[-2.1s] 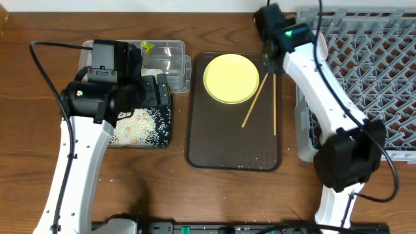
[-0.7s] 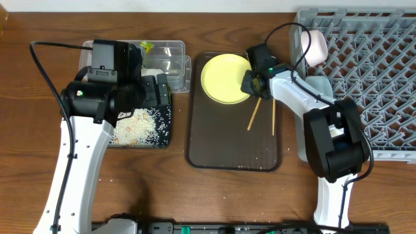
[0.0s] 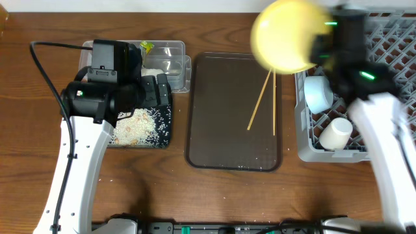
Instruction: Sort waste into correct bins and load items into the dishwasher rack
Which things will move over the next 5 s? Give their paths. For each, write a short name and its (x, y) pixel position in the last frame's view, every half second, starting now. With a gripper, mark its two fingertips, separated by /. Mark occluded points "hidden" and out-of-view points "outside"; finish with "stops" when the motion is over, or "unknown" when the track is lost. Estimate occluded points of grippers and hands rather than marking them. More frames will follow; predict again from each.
yellow plate: (291, 36) (332, 50) (354, 62) (351, 65) (354, 64) stops
wooden chopstick: (259, 99) (259, 99) (259, 99) (259, 99) (259, 99) (260, 99) (260, 99) (258, 102) (298, 86) (339, 76) (333, 87)
robot's right gripper: (338, 38)/(338, 38) (408, 45)/(408, 45) (391, 53)/(391, 53) (356, 54)/(393, 52) (310, 25)/(340, 28) (251, 78)/(264, 80) (256, 106)/(265, 107) (258, 110)/(258, 110) (273, 82)/(273, 82) (353, 71)/(355, 71) (339, 73)/(358, 71)

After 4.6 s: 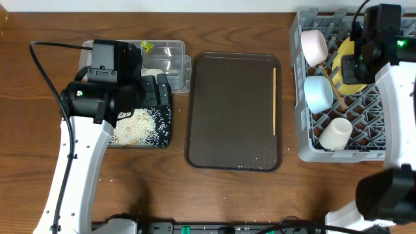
wooden chopstick: (274, 101) (274, 101) (274, 101) (274, 101) (274, 101) (263, 101) (258, 94) (324, 71) (339, 79) (337, 89) (337, 89)
robot's left gripper: (141, 81)/(174, 79) (141, 81)/(174, 79) (141, 81)/(174, 79) (141, 81)/(174, 79) (141, 81)/(174, 79) (141, 81)/(174, 79) (141, 81)/(174, 79) (141, 81)/(174, 79) (141, 81)/(174, 79) (141, 81)/(174, 79) (139, 71)/(173, 70)
robot's right gripper: (357, 74)/(360, 74) (325, 62)/(346, 60) (257, 79)/(275, 76) (261, 97)/(277, 96) (263, 105)/(278, 105) (261, 108)/(264, 108) (259, 110)/(259, 110) (324, 64)/(324, 64) (362, 76)/(365, 76) (338, 75)/(363, 78) (338, 73)/(364, 77)

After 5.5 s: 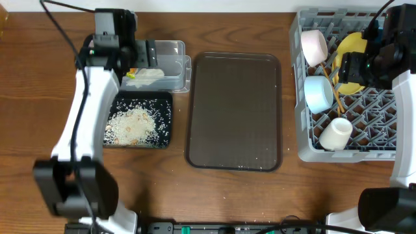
robot's left gripper: (123, 39)/(155, 40) (128, 48)/(155, 50) (128, 44)/(155, 47) (115, 32)/(152, 37) (112, 30)/(150, 36) (112, 30)/(150, 36) (112, 30)/(150, 36) (112, 30)/(150, 36) (112, 30)/(150, 36) (108, 33)/(146, 38) (103, 59)/(145, 66)
robot's right gripper: (340, 73)/(367, 77) (339, 75)/(367, 79) (338, 75)/(367, 79) (336, 67)/(374, 72) (359, 82)/(408, 88) (361, 76)/(412, 80) (318, 124)/(355, 124) (308, 133)/(343, 132) stops

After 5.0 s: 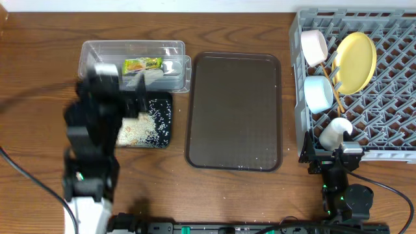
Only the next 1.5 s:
robot's left gripper: (103, 59)/(145, 66) (117, 116)/(154, 122) (121, 126)/(157, 132) (121, 126)/(157, 132)

